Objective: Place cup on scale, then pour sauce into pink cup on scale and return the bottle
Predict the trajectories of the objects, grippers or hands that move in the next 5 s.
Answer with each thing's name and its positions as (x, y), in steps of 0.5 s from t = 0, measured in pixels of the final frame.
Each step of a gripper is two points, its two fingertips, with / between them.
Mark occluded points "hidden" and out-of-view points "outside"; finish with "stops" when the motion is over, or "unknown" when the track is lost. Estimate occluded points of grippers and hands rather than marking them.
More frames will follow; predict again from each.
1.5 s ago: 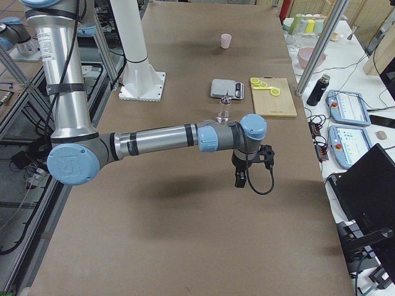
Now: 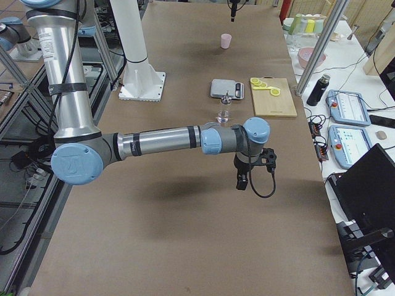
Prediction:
pink cup: (226, 41) (226, 41) (226, 41) (226, 41) (226, 41) (226, 41) (226, 41) (228, 41) (231, 41) (229, 49) (223, 60)
robot's left gripper: (232, 20)/(230, 25) (228, 27)/(227, 32) (226, 28)/(225, 34) (226, 31)/(225, 36) (226, 33)/(225, 38) (224, 36)/(224, 40) (223, 38)/(223, 41) (223, 40)/(223, 41) (227, 40)/(227, 41) (228, 44)/(228, 44) (220, 58)/(220, 59)

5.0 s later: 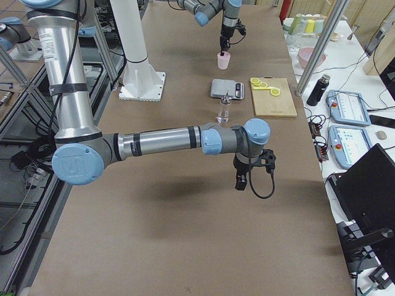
pink cup: (223, 60) (224, 69) (224, 77) (224, 79) stops
robot's left gripper: (220, 59)/(220, 59) (219, 68)/(219, 68) (221, 75)/(221, 75) (220, 78)/(220, 78) (220, 79)/(220, 80) (220, 75)/(222, 80) (220, 59)/(221, 65) (224, 45)/(225, 51) (229, 32)/(227, 38) (232, 23)/(229, 29) (232, 22)/(228, 28)
robot's right gripper: (237, 169)/(238, 188) (236, 169)/(236, 188) (236, 169)/(236, 188) (236, 169)/(236, 188) (236, 170)/(236, 189) (237, 167)/(238, 186) (240, 157)/(242, 176) (232, 153)/(235, 171) (227, 143)/(231, 161) (224, 134)/(233, 150) (217, 131)/(228, 145)

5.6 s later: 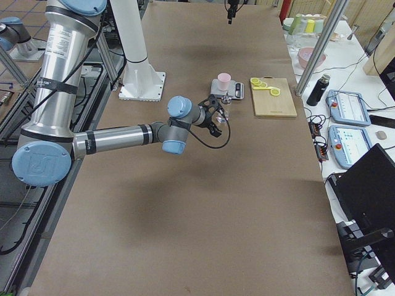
robot's right gripper: (211, 118)/(221, 133) (209, 115)/(218, 128) (204, 113)/(213, 125) (202, 109)/(211, 120) (201, 107)/(210, 118) (201, 108)/(211, 118) (206, 108)/(215, 118) (208, 107)/(216, 116) (208, 107)/(217, 116) (210, 107)/(219, 115) (214, 107)/(222, 116)

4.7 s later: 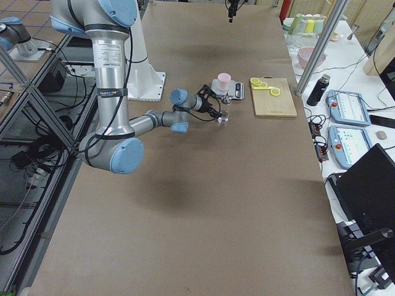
robot's right gripper: (212, 107)/(221, 116) (215, 107)/(223, 116) (216, 109)/(224, 117) (216, 107)/(225, 116) (219, 109)/(227, 117) (220, 109)/(229, 118) stops

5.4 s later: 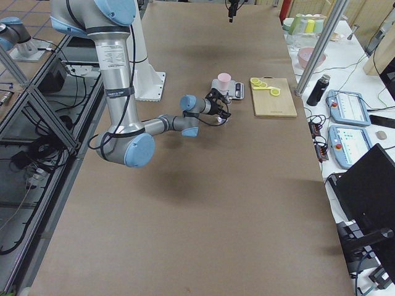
clear glass sauce bottle: (224, 109) (225, 109) (227, 108) (228, 107) (230, 103) (231, 99) (230, 96) stops
robot's left gripper: (232, 20)/(229, 26) (232, 20)/(229, 26) (232, 20)/(229, 26) (232, 20)/(229, 26) (232, 19)/(229, 25) (233, 14)/(228, 19) (230, 14)/(225, 19) (228, 16)/(223, 20) (227, 14)/(223, 18) (224, 11)/(222, 15) (223, 7)/(222, 11)
robot's right gripper: (223, 108)/(230, 115) (223, 109)/(230, 116) (224, 109)/(231, 115) (228, 107)/(234, 113) (231, 103)/(238, 108) (231, 102)/(238, 104) (228, 103)/(236, 104) (227, 101)/(235, 99) (227, 102)/(235, 98) (226, 99)/(234, 95) (227, 99)/(235, 94)

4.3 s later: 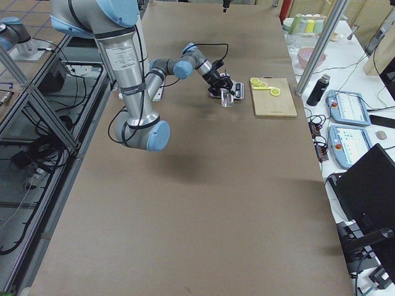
clear glass sauce bottle: (226, 94) (228, 94) (230, 94) (231, 94) (231, 93) (231, 92) (231, 91) stops
robot's left gripper: (225, 12)/(222, 16) (224, 8)/(222, 12) (223, 5)/(222, 10) (224, 3)/(223, 8) (224, 2)/(223, 7) (224, 2)/(223, 6) stops
robot's right gripper: (226, 100)/(234, 96) (226, 99)/(234, 94) (229, 99)/(236, 94) (231, 101)/(239, 95) (232, 98)/(240, 91) (232, 99)/(239, 91) (232, 99)/(239, 91) (232, 99)/(240, 91) (232, 98)/(240, 90) (232, 97)/(240, 89) (231, 93)/(239, 86)

